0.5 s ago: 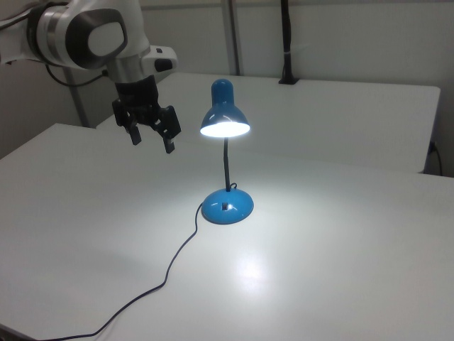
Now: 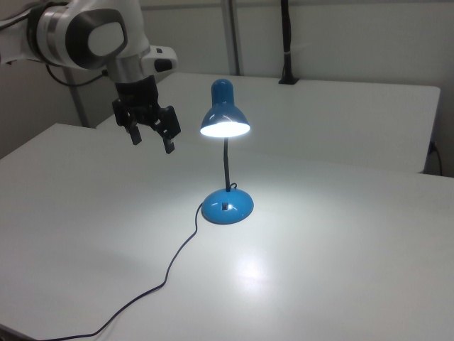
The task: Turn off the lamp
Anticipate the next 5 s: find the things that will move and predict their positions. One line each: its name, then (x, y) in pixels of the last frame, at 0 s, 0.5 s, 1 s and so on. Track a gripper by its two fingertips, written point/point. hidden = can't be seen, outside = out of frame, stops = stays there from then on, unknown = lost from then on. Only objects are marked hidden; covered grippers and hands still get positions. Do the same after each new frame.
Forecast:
gripper: (171, 151)/(141, 144) (172, 153)/(138, 149) (195, 182)/(160, 183) (220, 207)/(211, 207) (231, 213)/(231, 213) (228, 206)/(228, 206) (226, 207)/(226, 207) (226, 209)/(226, 209) (213, 223)/(212, 223) (182, 197)/(166, 192) (175, 149)/(142, 140)

